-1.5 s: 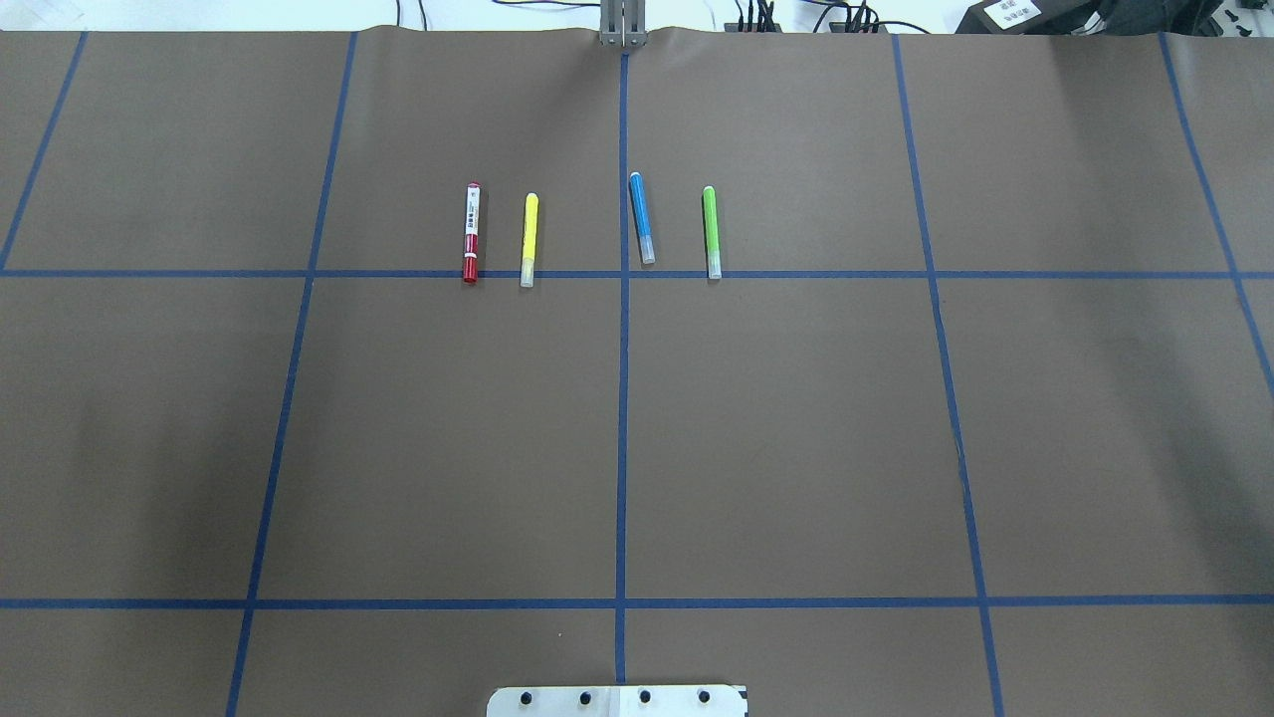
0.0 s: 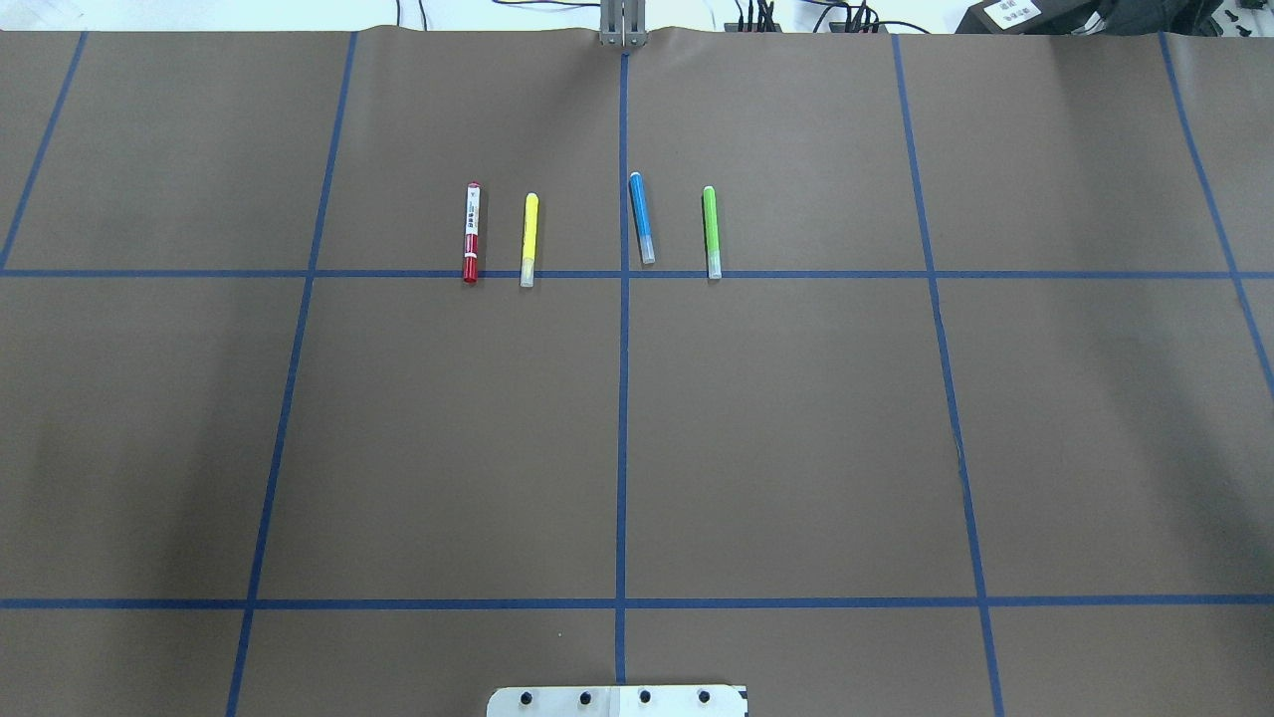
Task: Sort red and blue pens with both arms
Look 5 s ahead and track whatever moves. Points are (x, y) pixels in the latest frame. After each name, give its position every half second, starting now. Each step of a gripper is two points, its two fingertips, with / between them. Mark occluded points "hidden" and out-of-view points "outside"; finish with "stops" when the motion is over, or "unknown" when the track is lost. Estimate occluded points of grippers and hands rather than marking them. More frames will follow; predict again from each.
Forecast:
robot's left gripper: outside outside outside outside (10, 216)/(85, 225) (274, 198)/(345, 208) (392, 180)/(455, 189) (421, 197)/(479, 206) (436, 211)/(491, 217) stops
robot's right gripper: outside outside outside outside outside (1228, 285)/outside (1219, 289)/outside (1218, 290)/outside stops

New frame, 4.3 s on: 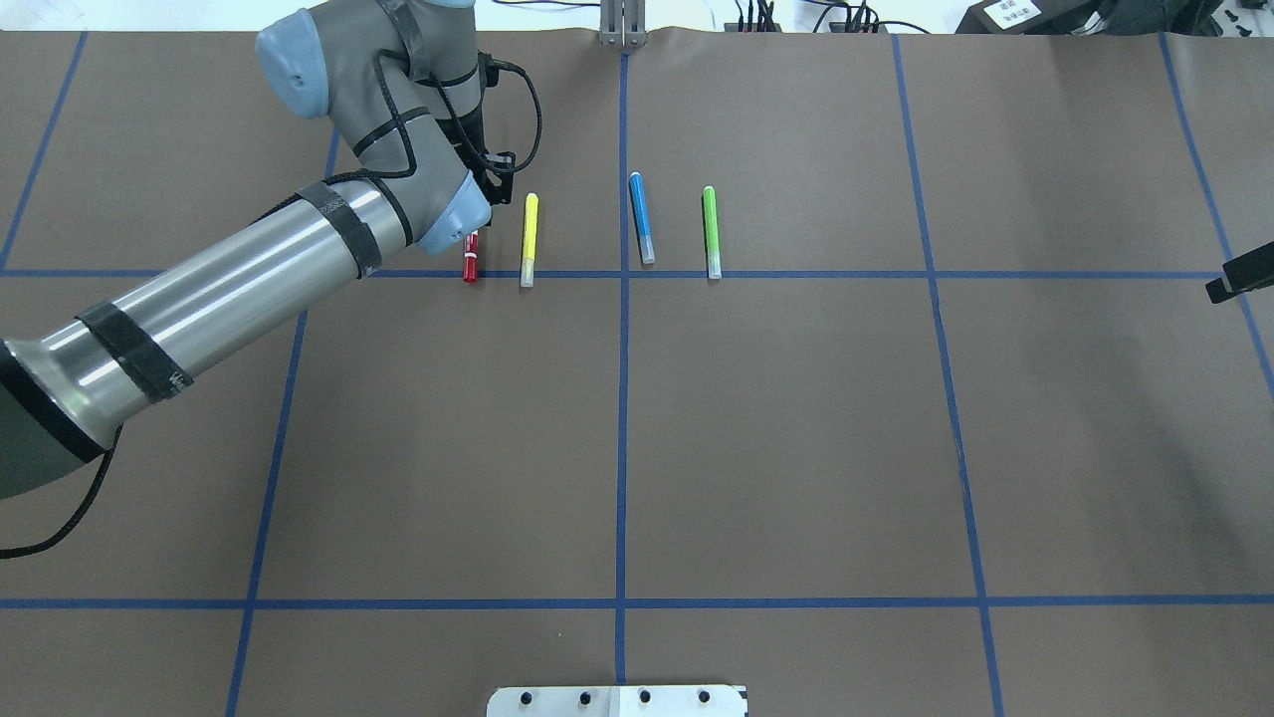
red and white pen: (472, 233) (472, 233) (472, 233) (472, 233) (468, 225) (453, 218) (352, 223) (178, 251) hidden hidden hidden
robot's left gripper: (432, 216)/(486, 222) (437, 213)/(489, 219) (447, 217)/(490, 220) (464, 223)/(482, 224) (466, 222)/(478, 223) (458, 206)/(470, 206) (377, 200)/(390, 200) (184, 235)/(198, 234) outside outside outside
robot's right gripper: (1214, 294)/outside (1213, 298)/outside (1214, 299)/outside (1214, 300)/outside (1214, 299)/outside (1203, 283)/outside (1147, 240)/(1223, 236) (1081, 212)/(1158, 211) (1061, 204)/(1139, 204) stops

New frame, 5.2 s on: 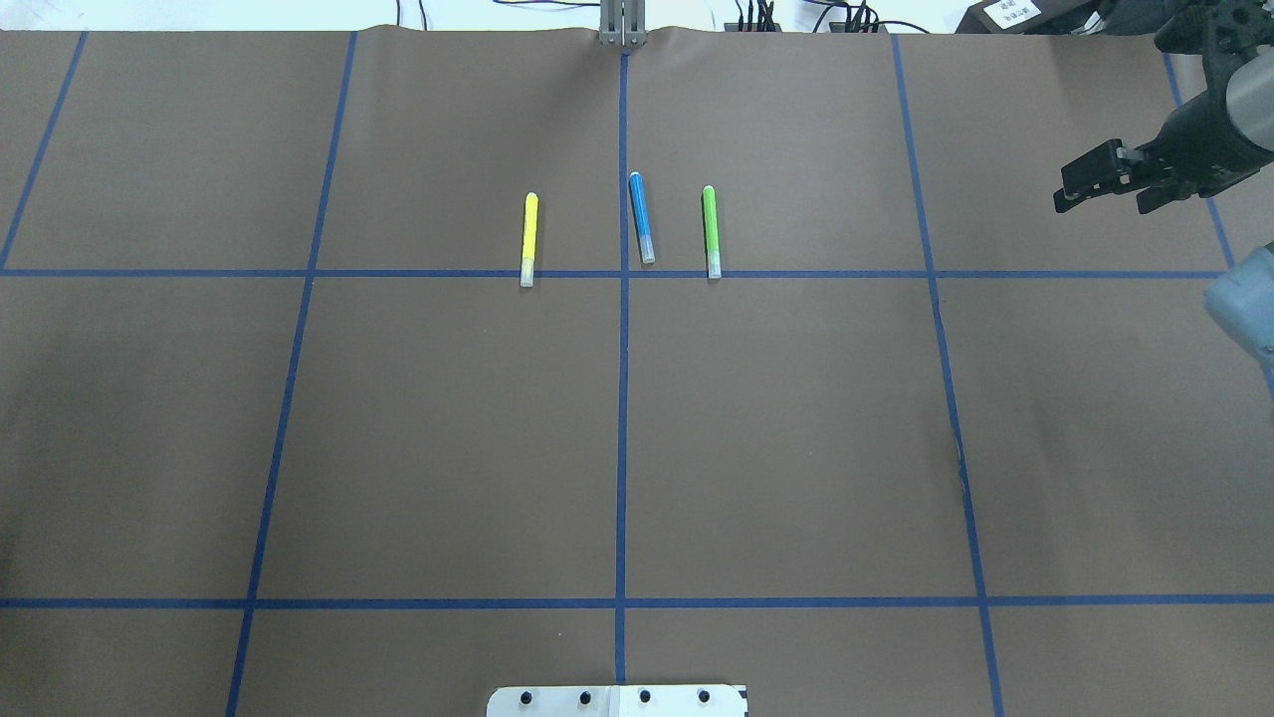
robot's right gripper: (1059, 205)/(1136, 206) (1058, 207)/(1136, 207) (1056, 211)/(1134, 212) (1054, 215)/(1131, 215) (1052, 217)/(1129, 217) (1052, 216)/(1130, 216) (1051, 218)/(1129, 217) (1041, 212)/(1119, 212) (972, 196)/(1050, 202) (899, 194)/(975, 203) (790, 201)/(865, 213)

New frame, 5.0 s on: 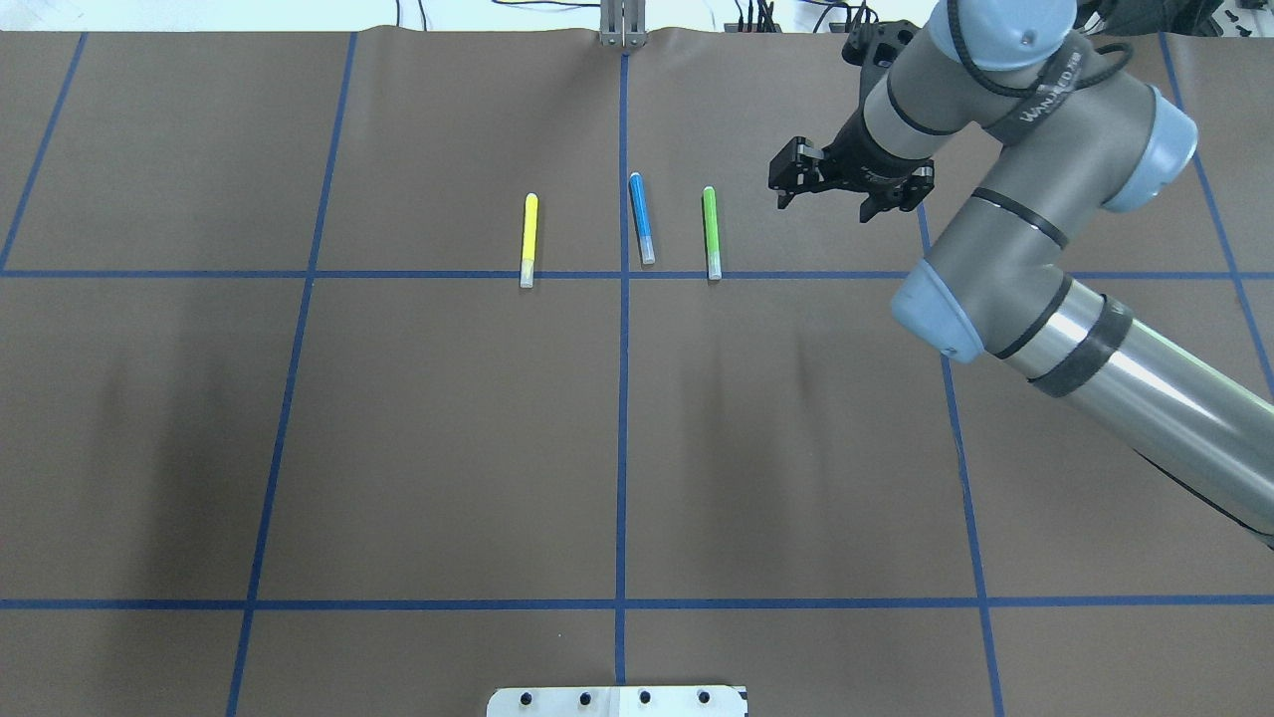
blue pen: (641, 219) (641, 219) (641, 219) (641, 219) (641, 219) hidden hidden hidden hidden hidden (702, 197)
robot's left gripper: outside outside/(18, 144) (14, 192)/(77, 182) (46, 203)/(108, 193) (37, 213)/(99, 203) (25, 223)/(87, 214) (22, 222)/(85, 214) (17, 225)/(80, 217) stops
robot's right gripper: (786, 201)/(861, 213) (688, 183)/(761, 193) (639, 194)/(706, 193) (628, 223)/(689, 217) (632, 232)/(686, 224) (626, 240)/(673, 232) (625, 231)/(670, 222) (630, 226)/(668, 218) (643, 224)/(654, 221) (626, 195)/(639, 193) (680, 195)/(693, 194)

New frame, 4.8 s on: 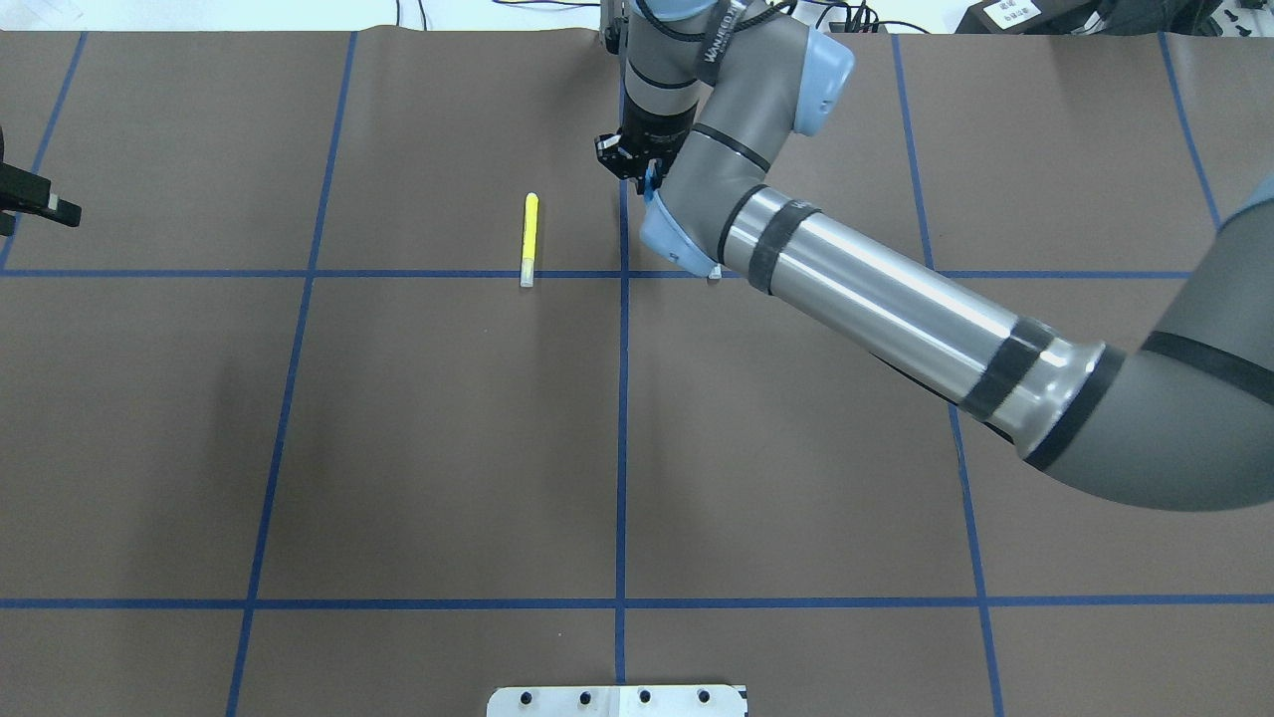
blue pen: (651, 191) (754, 202) (858, 212) (941, 181) (1032, 157) (1164, 172) hidden hidden hidden hidden hidden
robot's right gripper: (640, 188)/(652, 186) (742, 208)/(755, 207) (852, 220)/(865, 219) (925, 186)/(938, 183) (1026, 165)/(1039, 162) (1159, 177)/(1170, 174) outside outside outside outside outside

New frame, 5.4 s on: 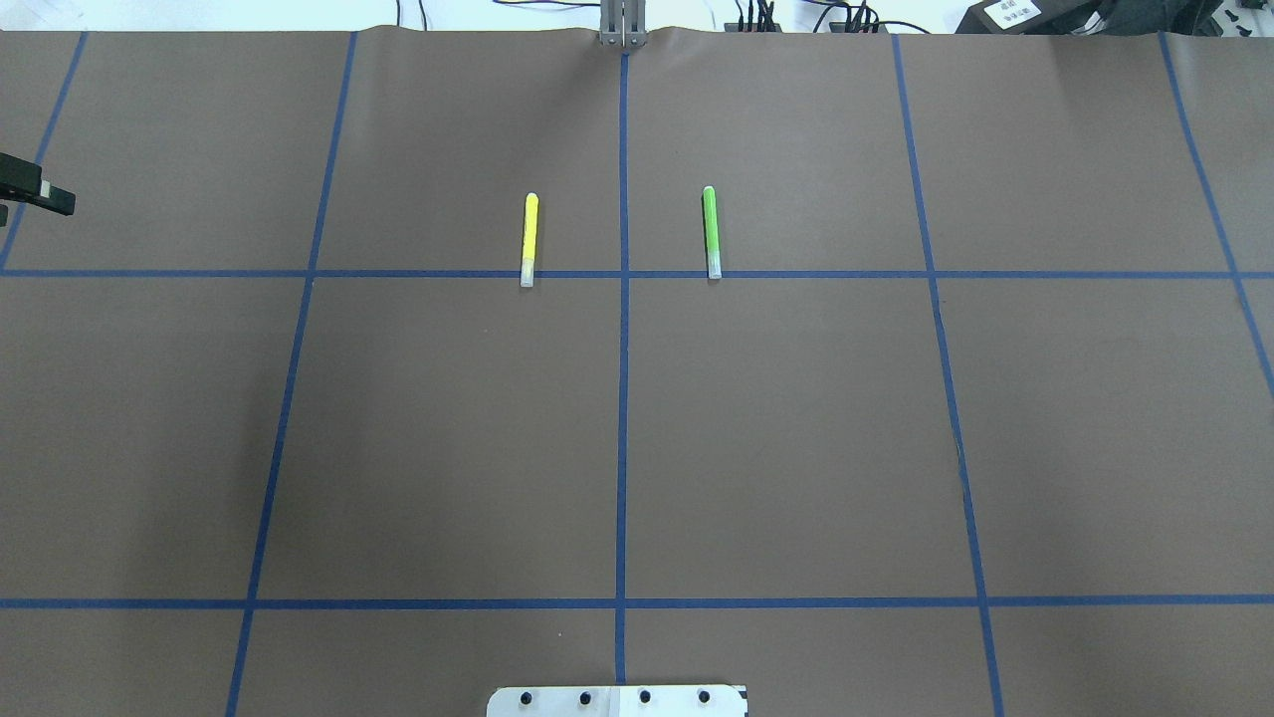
robot's left gripper: (5, 218)/(69, 208) outside/(61, 217) outside/(61, 214) outside/(61, 214) outside/(62, 214) outside/(63, 213) outside/(63, 211) outside/(64, 210) (2, 224)/(67, 210) (4, 231)/(70, 218) outside/(32, 240)

